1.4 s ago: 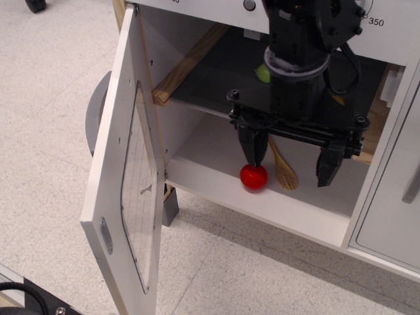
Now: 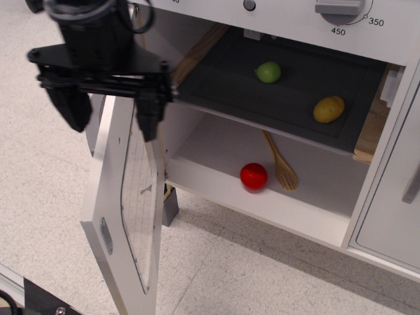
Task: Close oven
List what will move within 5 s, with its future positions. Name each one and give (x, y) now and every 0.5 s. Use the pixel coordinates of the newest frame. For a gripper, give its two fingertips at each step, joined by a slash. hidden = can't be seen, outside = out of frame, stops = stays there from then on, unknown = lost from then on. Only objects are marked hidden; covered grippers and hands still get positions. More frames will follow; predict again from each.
white oven door with window: (129, 185) (129, 185) (140, 188) (183, 181) (217, 165) (222, 162) (227, 158) (227, 158) (234, 151) (244, 141) (253, 132)
black robot gripper: (79, 131)/(149, 140) (86, 145)/(155, 148) (106, 159)/(174, 157) (172, 154)/(237, 146) (241, 140)/(306, 129) (240, 149)/(310, 144) (238, 158)/(314, 159) (223, 189)/(287, 197) (239, 182)/(299, 189) (262, 164)/(319, 169) (285, 147)/(339, 149)

